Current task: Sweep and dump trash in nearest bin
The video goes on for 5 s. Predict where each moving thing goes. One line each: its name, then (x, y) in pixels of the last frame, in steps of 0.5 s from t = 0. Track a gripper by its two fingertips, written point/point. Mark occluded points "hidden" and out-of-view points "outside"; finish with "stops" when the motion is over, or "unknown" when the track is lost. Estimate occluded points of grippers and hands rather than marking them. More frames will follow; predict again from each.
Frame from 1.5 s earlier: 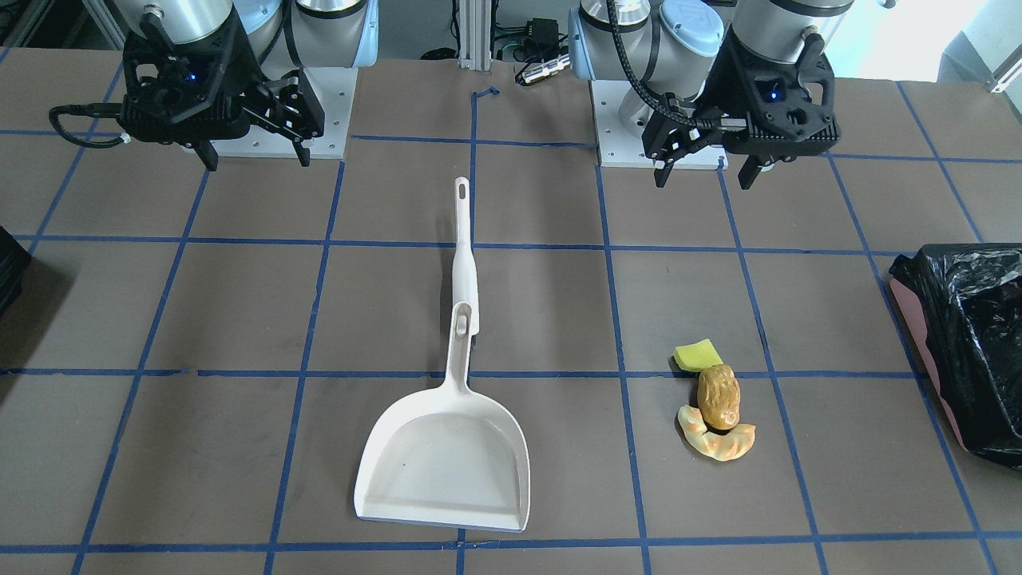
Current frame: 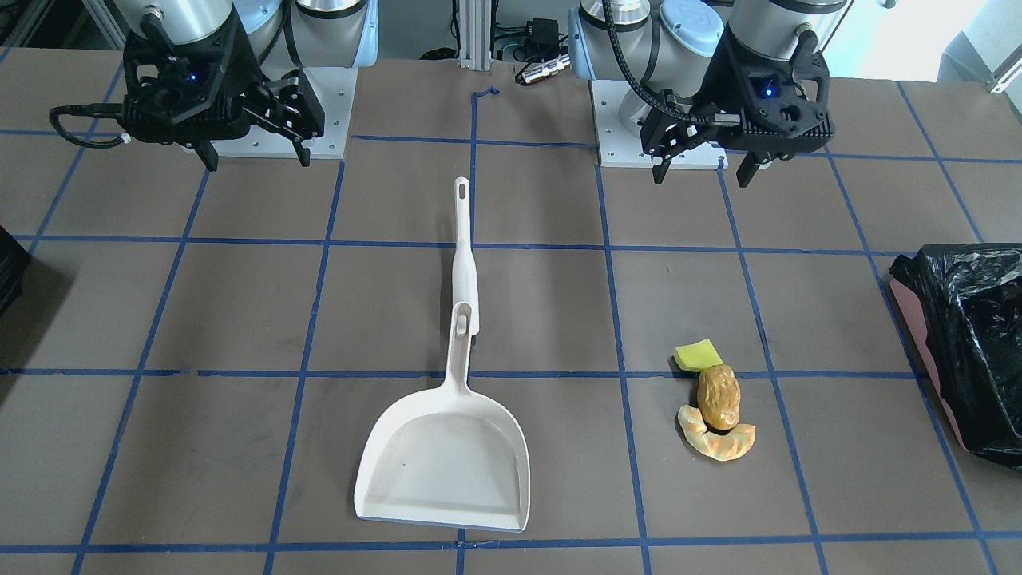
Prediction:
robot's left gripper: (735, 183)/(658, 180) (738, 180)/(662, 178) (732, 252)/(657, 251) (677, 328)/(604, 326) (578, 376)/(507, 370) (517, 379)/(451, 368) (489, 366)/(427, 351) (490, 346)/(433, 329) (483, 345)/(433, 329) (473, 344)/(436, 332) (465, 343)/(444, 336)
robot's right gripper: (303, 159)/(217, 162) (304, 160)/(219, 163) (341, 150)/(261, 156) (382, 136)/(309, 146) (407, 141)/(342, 148) (450, 158)/(391, 160) (469, 174)/(418, 172) (478, 183)/(432, 182) (477, 185)/(438, 185) (482, 186)/(448, 186) (478, 187)/(451, 187)

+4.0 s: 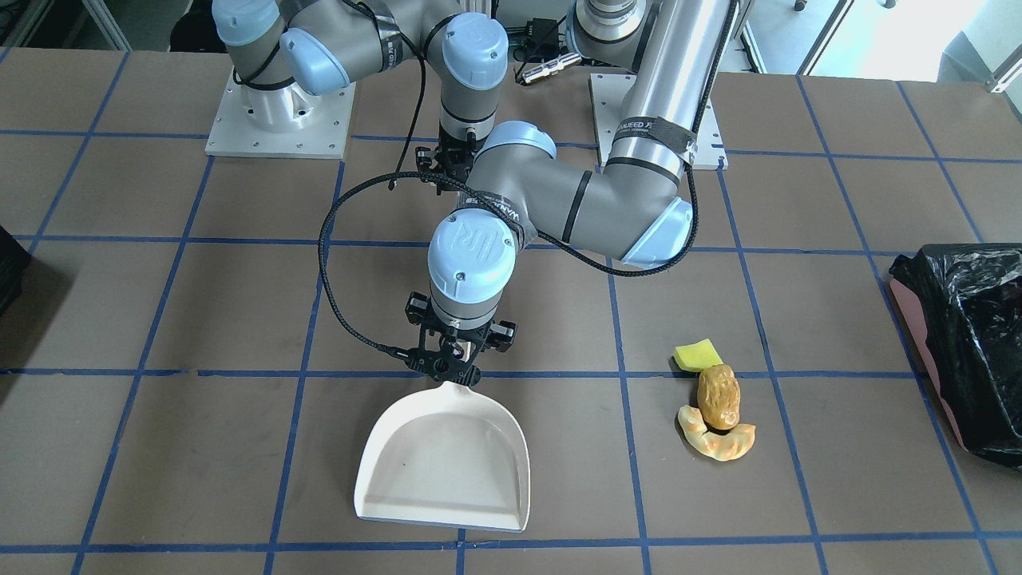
white dustpan: (445, 444) (439, 448) (432, 452) (425, 457) (525, 476) (640, 481) (783, 458) (904, 436) (879, 423) (855, 410) (839, 409)
white hand brush: hidden hidden hidden hidden hidden (450, 264) (466, 262) (486, 262) (536, 274) (587, 286) (619, 296)
robot's left gripper: (483, 345)/(433, 329) (473, 344)/(436, 332) (465, 343)/(444, 336) (480, 362)/(458, 352) (597, 399)/(571, 388) (707, 407)/(680, 391) (904, 394)/(875, 375) outside/(998, 342) (992, 367)/(976, 345) (966, 383)/(955, 362) (946, 395)/(936, 373)
robot's right gripper: (477, 185)/(438, 185) (482, 186)/(448, 186) (478, 187)/(451, 187) (473, 187)/(457, 187) (475, 186)/(459, 185) (472, 185)/(457, 181) (493, 186)/(478, 180) (541, 198)/(527, 190) (592, 211)/(579, 203) (647, 224)/(633, 216) (677, 241)/(664, 232)

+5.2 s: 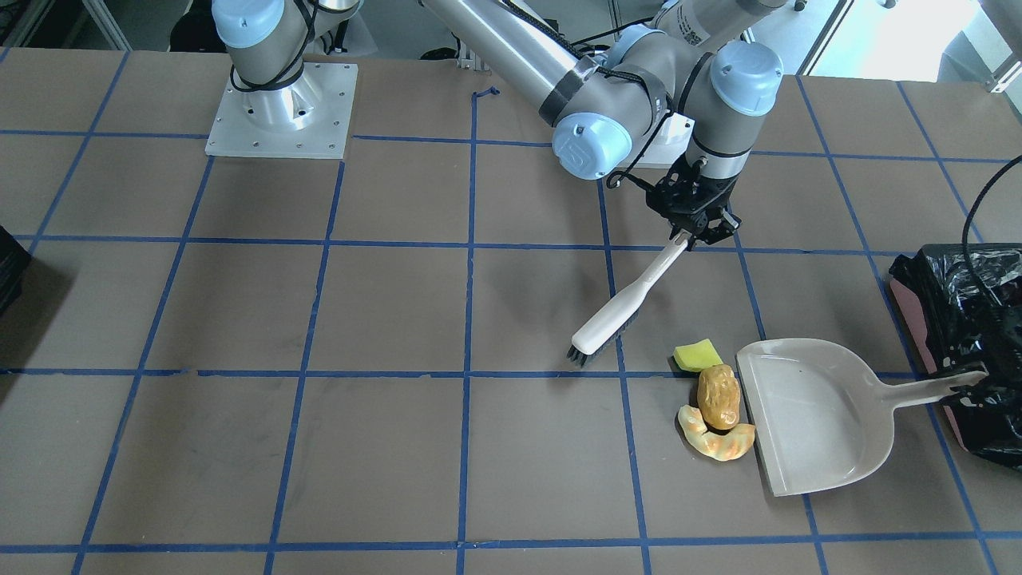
white hand brush: (629, 300) (649, 309) (668, 318) (683, 328) (695, 337) (723, 355) (747, 363) (757, 364) (737, 374) (701, 409) (725, 410)
yellow-green sponge piece: (696, 355) (696, 355) (696, 355) (703, 356) (715, 358) (747, 364) (771, 368) (781, 371) stops
brown oval bread roll: (719, 396) (719, 396) (719, 396) (721, 397) (726, 399) (746, 411) (785, 416) (810, 418) stops
curved croissant: (715, 438) (713, 438) (712, 439) (710, 440) (709, 441) (727, 466) (735, 479) (737, 484) stops
robot's left gripper: (942, 400)/(932, 379) (930, 412)/(920, 390) (927, 413)/(917, 392) (927, 413)/(917, 392) (919, 398)/(910, 377) stops
robot's right gripper: (686, 245)/(672, 236) (709, 256)/(696, 247) (725, 264)/(711, 255) (733, 267)/(719, 259) (743, 275)/(729, 268) (752, 279)/(735, 274) (742, 278)/(725, 279) (716, 273)/(701, 278) (704, 264)/(688, 268) (678, 307)/(660, 306) (682, 347)/(665, 346)

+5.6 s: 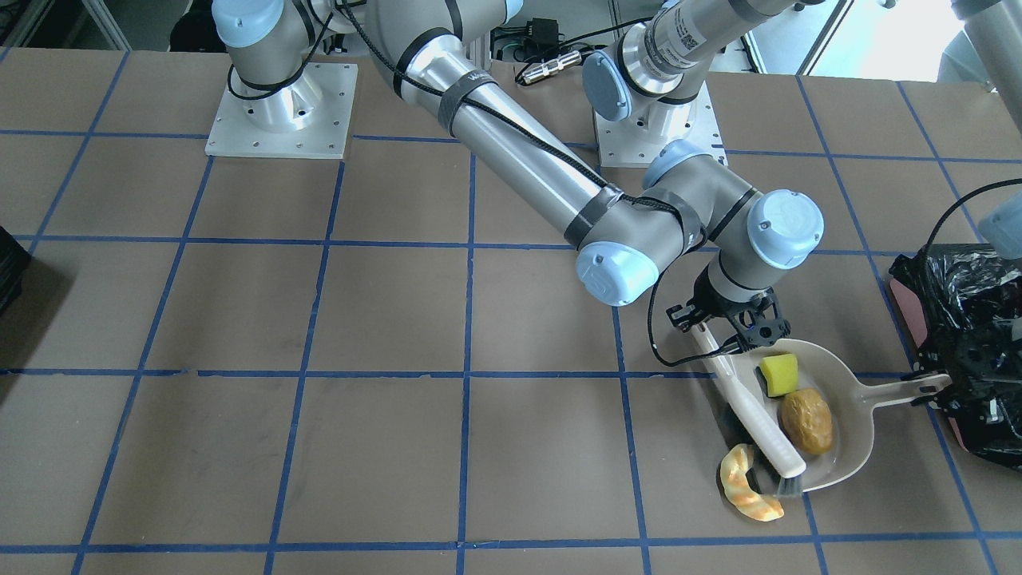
white dustpan: (816, 412) (816, 412) (816, 415) (818, 422) (819, 428) (819, 432) (818, 432) (818, 433) (818, 433) (820, 434) (828, 433)
white hand brush: (755, 412) (766, 386) (766, 377) (747, 400) (728, 424) (724, 429) (729, 424) (735, 418) (771, 384) (766, 376) (739, 374)
yellow-green sponge piece: (779, 372) (783, 369) (787, 370) (792, 377) (797, 384) (798, 387) (797, 387) (795, 388) (805, 387) (805, 392) (806, 396)
brown oval bread roll: (806, 420) (819, 417) (828, 417) (830, 421) (831, 425) (832, 427) (831, 427) (830, 428) (837, 429) (839, 431) (846, 431)
curved croissant: (746, 484) (746, 484) (746, 484) (748, 484) (750, 484) (753, 485) (758, 486) (763, 487) (788, 491) (798, 494) (809, 495)
robot's right gripper: (694, 319)/(679, 324) (708, 288)/(695, 294) (710, 281)/(696, 286) (708, 281)/(694, 286) (697, 303)/(681, 306) (676, 341)/(659, 341) (681, 337)/(664, 337) (705, 311)/(688, 313) (732, 284)/(716, 288) (738, 270)/(722, 274) (704, 275)/(687, 279)

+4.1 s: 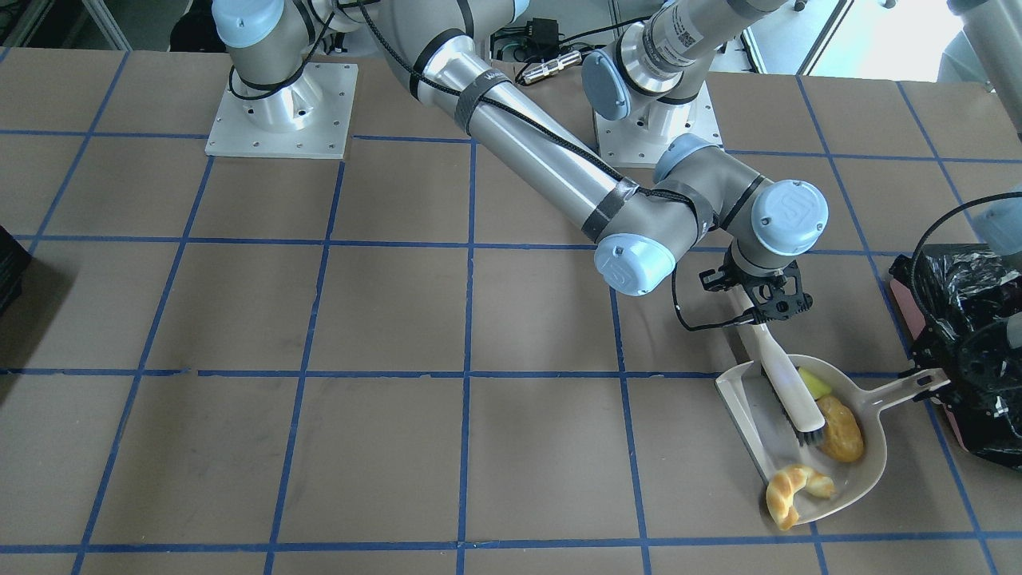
white dustpan: (818, 433) (821, 434) (841, 428) (895, 408) (948, 389) (985, 339) (1020, 284) (1020, 274) (1020, 267) (1020, 273) (1014, 326)
white hand brush: (781, 374) (762, 377) (713, 364) (612, 324) (511, 283) (489, 268) (478, 258) stops
yellow-green sponge piece: (808, 387) (804, 393) (818, 392) (864, 375) (911, 358) (957, 308) (1004, 253) (1005, 259) (1006, 286) (1011, 342) hidden
brown oval bread roll: (838, 430) (839, 432) (859, 426) (915, 405) (970, 384) hidden hidden hidden hidden hidden hidden
curved croissant: (795, 492) (799, 495) (827, 492) (898, 479) (969, 466) hidden hidden hidden hidden (1004, 358) hidden
robot's left gripper: (914, 396)/(901, 376) (916, 396)/(903, 376) (924, 398)/(910, 378) (944, 394)/(927, 374) outside/(1011, 316) outside outside outside outside outside outside
robot's right gripper: (737, 279)/(721, 284) (732, 269)/(716, 274) (690, 273)/(672, 275) (595, 241)/(577, 241) (511, 195)/(495, 194) (483, 169)/(467, 167) (485, 165)/(470, 164) (484, 165)/(468, 164) stops

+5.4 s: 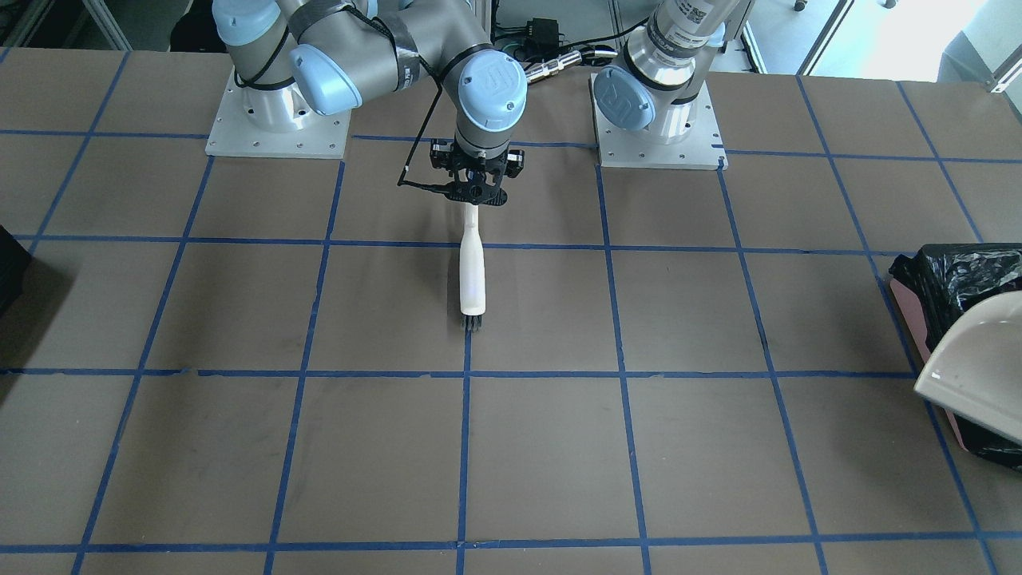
white dustpan: (1009, 364) (894, 418) (778, 473) (650, 490) (524, 476) (472, 466) (446, 459) (448, 454) (449, 451) stops
robot's left gripper: outside (993, 326)/(963, 315) (836, 359)/(808, 353) (664, 380)/(638, 376) (550, 362)/(525, 358) (493, 360)/(469, 355) (481, 355)/(459, 351) (480, 350)/(458, 346) (479, 347)/(457, 344) (482, 338)/(433, 334) (508, 343)/(443, 337)
robot's right gripper: (490, 172)/(452, 166) (501, 167)/(445, 159) (496, 157)/(425, 151) (399, 170)/(317, 177) (338, 167)/(263, 181) (319, 179)/(233, 193) (311, 183)/(225, 197) stops

